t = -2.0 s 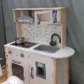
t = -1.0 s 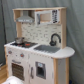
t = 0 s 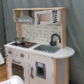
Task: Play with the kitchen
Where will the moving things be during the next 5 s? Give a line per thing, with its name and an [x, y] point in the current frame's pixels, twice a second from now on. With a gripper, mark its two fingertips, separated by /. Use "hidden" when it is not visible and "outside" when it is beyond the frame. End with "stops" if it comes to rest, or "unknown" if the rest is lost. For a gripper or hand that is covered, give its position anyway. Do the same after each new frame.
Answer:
white robot gripper: [2, 49]/[6, 57] [3, 50]/[7, 58] [4, 50]/[8, 57] [8, 49]/[10, 56] [9, 49]/[11, 56] [9, 49]/[11, 55] [10, 50]/[11, 54] [9, 49]/[11, 55] [9, 50]/[11, 55] [9, 50]/[11, 54] [9, 51]/[11, 54]

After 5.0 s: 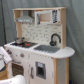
white robot gripper: [9, 51]/[11, 54] [8, 51]/[11, 53] [8, 51]/[11, 53] [8, 52]/[11, 53] [8, 52]/[11, 52] [8, 52]/[12, 53] [7, 52]/[13, 53] [5, 51]/[11, 53] [2, 51]/[9, 53] [0, 49]/[6, 52] [1, 46]/[8, 50]

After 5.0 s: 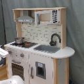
white robot gripper: [1, 46]/[8, 50] [2, 44]/[9, 48] [4, 45]/[11, 50] [7, 48]/[13, 53] [9, 50]/[14, 56] [10, 51]/[16, 58] [11, 51]/[16, 58] [12, 51]/[17, 59] [15, 52]/[19, 59] [18, 52]/[22, 60] [20, 52]/[23, 60]

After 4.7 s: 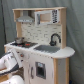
white robot gripper: [19, 52]/[23, 60] [20, 52]/[23, 60] [21, 52]/[24, 59] [21, 54]/[23, 57] [21, 54]/[23, 57] [20, 54]/[23, 56] [20, 54]/[24, 56] [20, 55]/[24, 56] [20, 55]/[24, 56] [19, 55]/[24, 56] [18, 54]/[24, 57]

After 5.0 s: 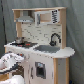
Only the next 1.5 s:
white robot gripper: [18, 54]/[24, 57] [18, 53]/[24, 58] [16, 53]/[22, 58] [15, 53]/[21, 58]

